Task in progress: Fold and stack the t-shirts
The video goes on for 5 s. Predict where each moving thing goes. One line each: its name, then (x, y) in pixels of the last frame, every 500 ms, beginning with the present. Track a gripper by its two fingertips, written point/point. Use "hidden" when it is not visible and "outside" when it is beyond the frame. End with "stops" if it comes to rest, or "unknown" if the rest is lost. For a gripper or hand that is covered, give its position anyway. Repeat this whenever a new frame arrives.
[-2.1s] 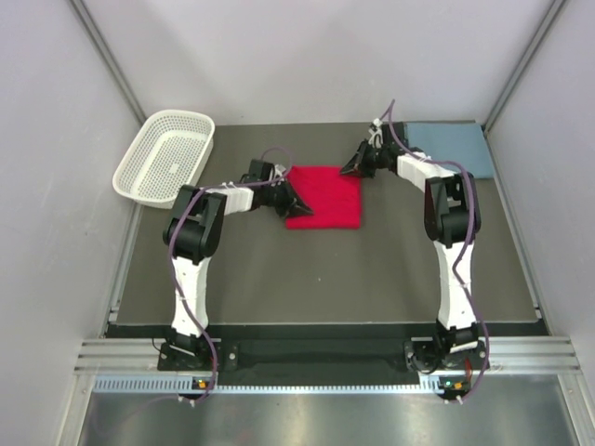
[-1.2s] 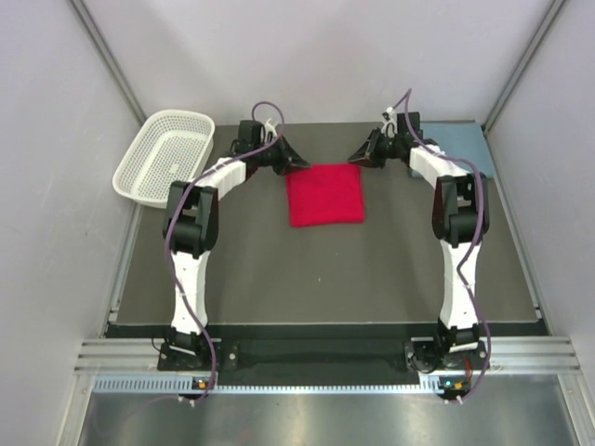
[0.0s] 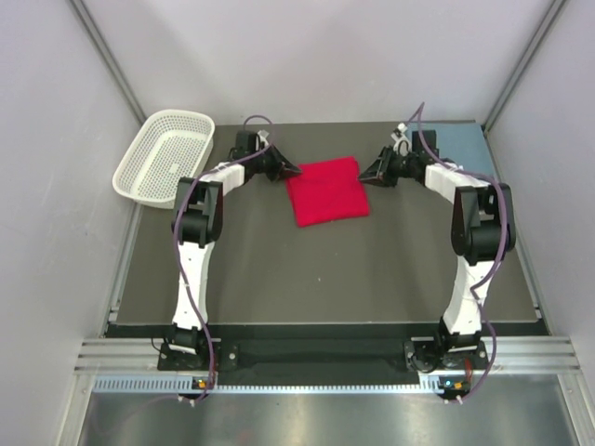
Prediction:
red folded t-shirt: (327, 191) (327, 191) (327, 191) (327, 191) (327, 191) (327, 192) (326, 195) (325, 199) (329, 210) stops
robot's left gripper: (300, 171)/(300, 171) (288, 174)/(288, 174) (313, 185)/(314, 185) (304, 223)/(304, 223) (302, 223)/(302, 223) (296, 226)/(298, 225) (287, 206)/(294, 203) (289, 218)/(296, 216) (318, 234)/(333, 235) (343, 229)/(358, 237) (337, 229)/(349, 237)
robot's right gripper: (358, 179)/(359, 181) (360, 221)/(364, 224) (362, 198)/(372, 205) (360, 197)/(365, 200) (331, 212)/(333, 214) (365, 206)/(373, 211) (364, 214)/(371, 218) (346, 240)/(346, 241) (375, 223)/(396, 236) (397, 224)/(418, 242) (394, 224)/(412, 242)

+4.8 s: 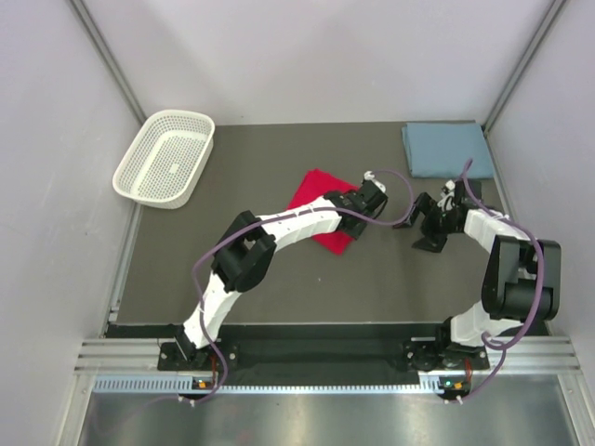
red folded t-shirt: (329, 210) (329, 210) (329, 210) (329, 210) (329, 210) (329, 209) (330, 207) (331, 204) (335, 198) (348, 185) (373, 164)
robot's left gripper: (341, 225)/(351, 232) (319, 235)/(338, 234) (319, 250)/(328, 233) (328, 255)/(333, 238) (332, 254)/(338, 239) (337, 250)/(338, 248) (339, 239)/(339, 239) (337, 232)/(337, 232) (336, 228)/(336, 228) (332, 247)/(338, 236) (291, 242)/(302, 239)
robot's right gripper: (394, 227)/(413, 245) (392, 229)/(409, 246) (391, 232)/(408, 248) (390, 232)/(408, 248) (390, 231)/(408, 248) (385, 230)/(402, 246) (361, 218)/(375, 234) (351, 207)/(361, 225) (348, 197)/(357, 213) (352, 197)/(353, 198) (375, 138)/(375, 138)

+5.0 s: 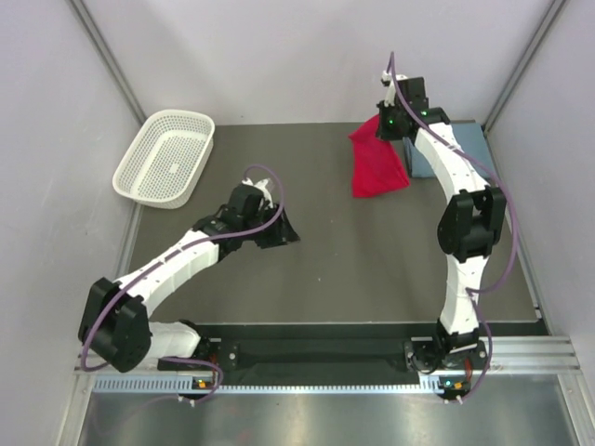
red folded t-shirt: (377, 162) (392, 155) (413, 144) (420, 139) (422, 138) (427, 136) (431, 138) (435, 141) (439, 143) (440, 146) (444, 147)
robot's left gripper: (288, 242)/(299, 239) (272, 249)/(283, 249) (263, 251)/(273, 249) (262, 251)/(272, 248) (263, 252)/(272, 250) (263, 252)/(273, 250) (263, 252)/(272, 250) (263, 255)/(272, 253) (264, 257)/(273, 254) (265, 253)/(274, 250) (267, 250)/(276, 247)
robot's right gripper: (377, 136)/(377, 136) (401, 126)/(402, 126) (422, 116)/(422, 116) (424, 111)/(425, 110) (427, 111)/(428, 110) (433, 105)/(434, 104) (435, 107)/(436, 107) (436, 117)/(437, 117) (449, 118)/(449, 118) (453, 123)/(454, 123) (461, 131)/(462, 131)

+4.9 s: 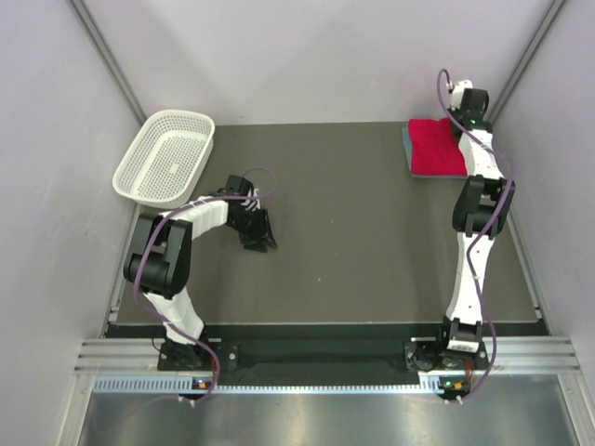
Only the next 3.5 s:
robot's left gripper: (267, 250)/(276, 247) (267, 249)/(276, 246) (264, 253)/(273, 250) (262, 251)/(271, 248) (259, 255)/(268, 252) (261, 252)/(270, 250) (265, 257)/(273, 254) (266, 285)/(271, 278)
robot's right gripper: (461, 129)/(461, 129) (471, 124)/(482, 122) (477, 106)/(494, 108) (426, 136)/(426, 136) (408, 159)/(408, 159) (409, 149)/(413, 154) (367, 232)/(377, 234) (371, 274)/(393, 281)

